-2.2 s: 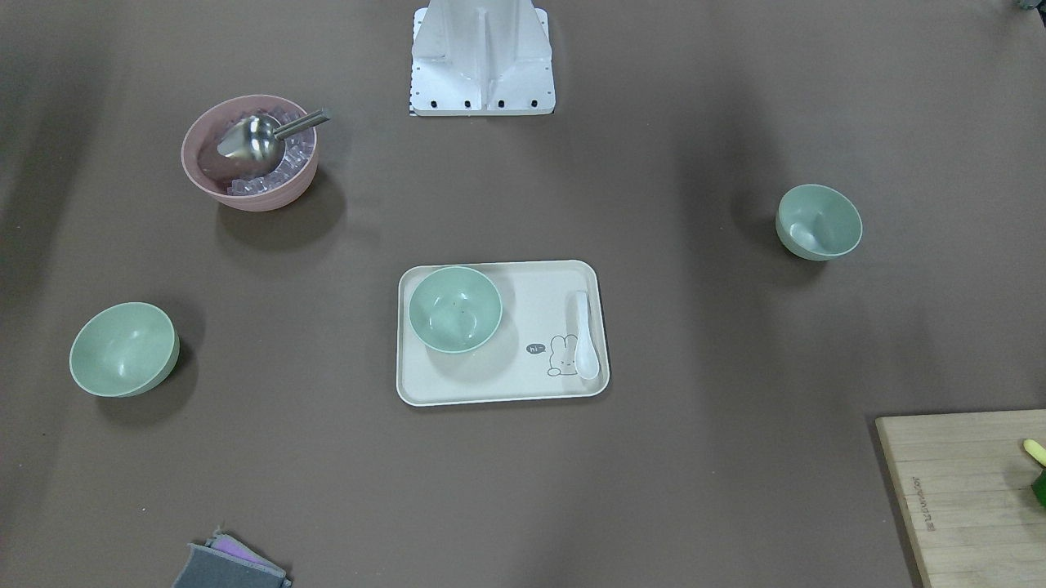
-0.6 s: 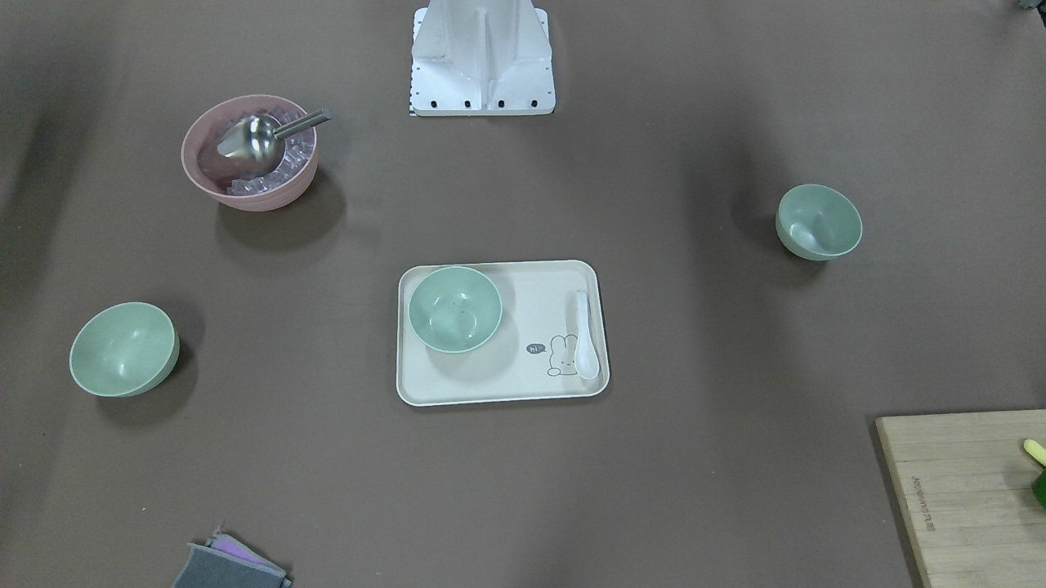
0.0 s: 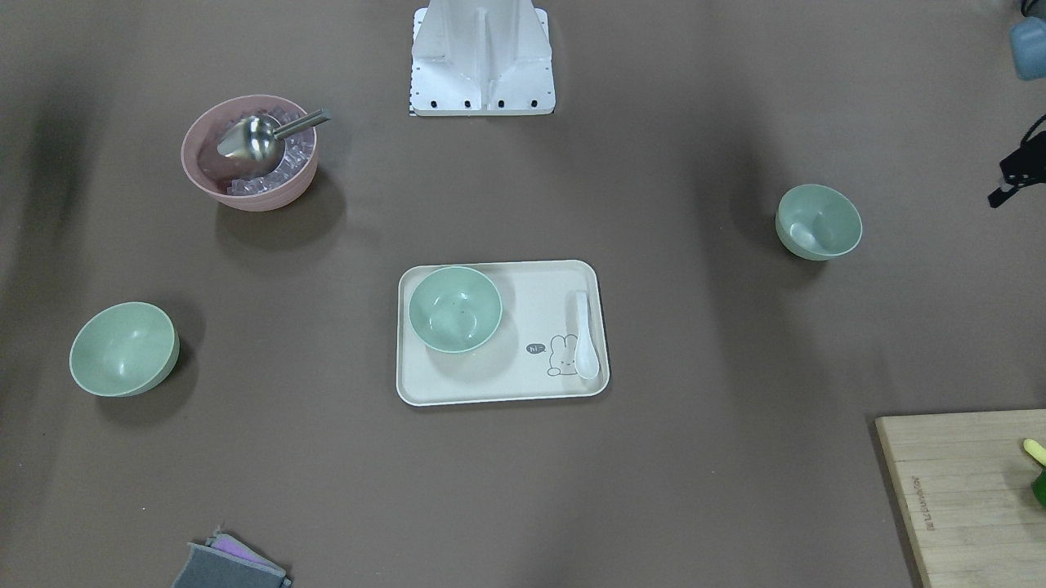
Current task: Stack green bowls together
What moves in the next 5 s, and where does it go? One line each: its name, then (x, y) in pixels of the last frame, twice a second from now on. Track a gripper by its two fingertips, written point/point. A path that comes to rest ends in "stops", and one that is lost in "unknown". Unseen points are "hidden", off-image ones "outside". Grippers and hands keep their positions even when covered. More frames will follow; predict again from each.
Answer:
green bowl: (819, 222) (819, 222) (817, 222) (808, 220) (783, 216) (733, 222) (620, 250) (508, 278) (472, 288) (457, 293) (453, 298)
robot's left gripper: outside/(995, 205) (925, 237)/(875, 224) (870, 240)/(835, 232) (852, 237)/(841, 235) (836, 231)/(834, 230) (777, 241)/(775, 240) (660, 256)/(657, 255) (548, 283)/(546, 283) (503, 303)/(501, 303) stops

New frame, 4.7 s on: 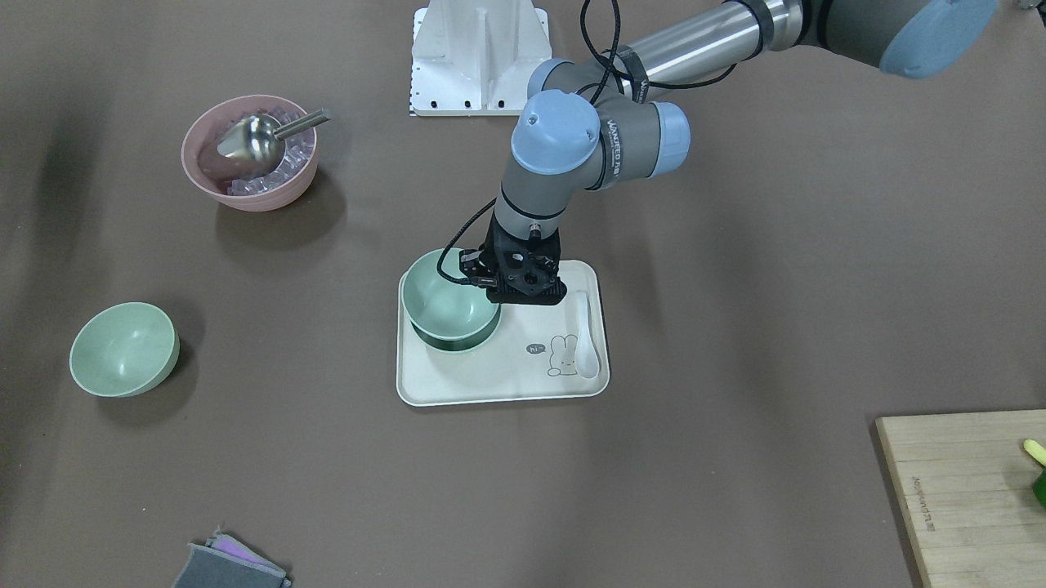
robot's left gripper: (498, 301)/(496, 301) (502, 306)/(500, 306) (504, 308)/(501, 308) (501, 306)/(499, 305) (500, 306)/(498, 305) (500, 305)/(497, 305) (505, 305)/(490, 305) (532, 301)/(477, 297) (666, 283)/(605, 271) (893, 279)/(827, 257) (967, 271)/(898, 247)
robot's right gripper: outside outside outside outside outside outside outside outside outside (68, 346)/(6, 349) (79, 350)/(45, 352)

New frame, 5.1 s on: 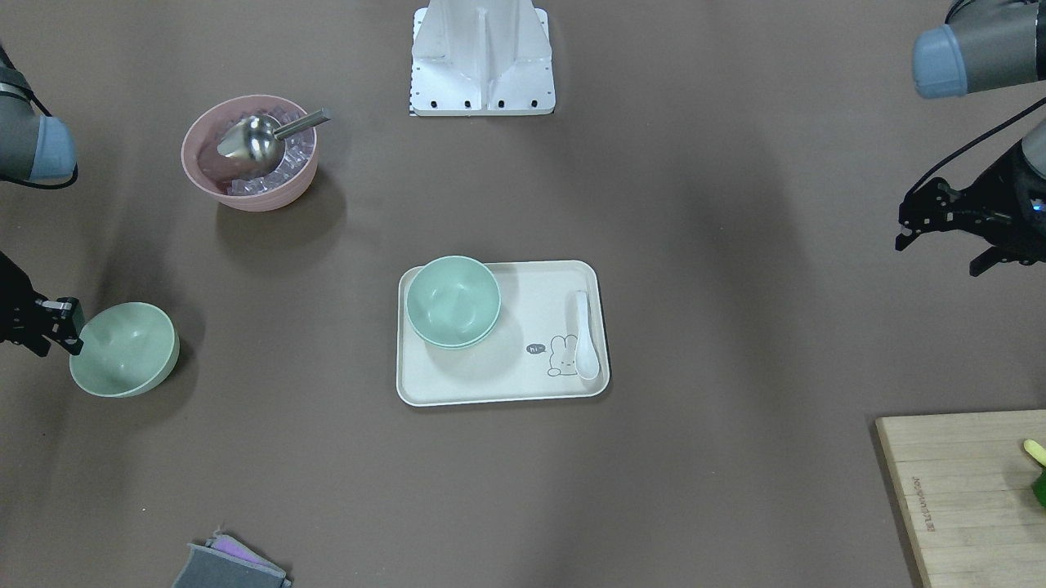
green bowl: (124, 350) (124, 350) (133, 349) (143, 348) (166, 348) (212, 348) (300, 328) (362, 313) (399, 306) (435, 299) (452, 298)
robot's left gripper: (969, 270)/(900, 247) (973, 270)/(904, 247) (975, 269)/(906, 246) (975, 269)/(906, 246) (1012, 266)/(940, 245) outside outside outside stops
robot's right gripper: (80, 350)/(48, 352) (85, 349)/(58, 351) (88, 349)/(71, 350) (94, 349)/(91, 349) (113, 358)/(109, 358) (152, 354)/(149, 354) (253, 324)/(249, 324) (357, 297)/(354, 297) (404, 285)/(401, 285) stops

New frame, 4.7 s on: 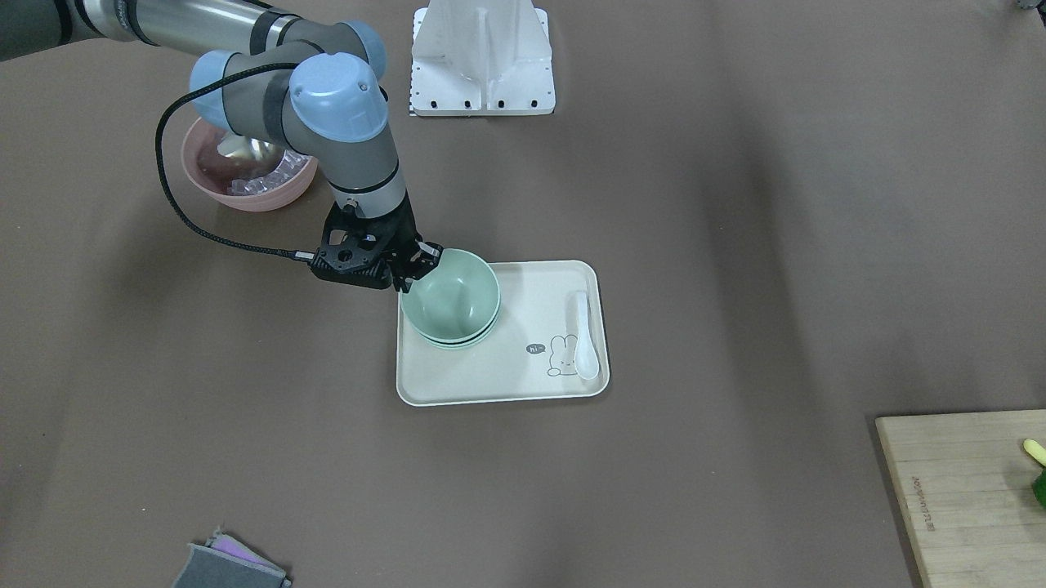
robot's right gripper: (407, 290)/(403, 290) (407, 294)/(404, 294) (412, 296)/(409, 296) (414, 296)/(411, 296) (423, 300)/(394, 298) (375, 326)/(309, 324) (213, 351)/(136, 360) outside outside outside outside

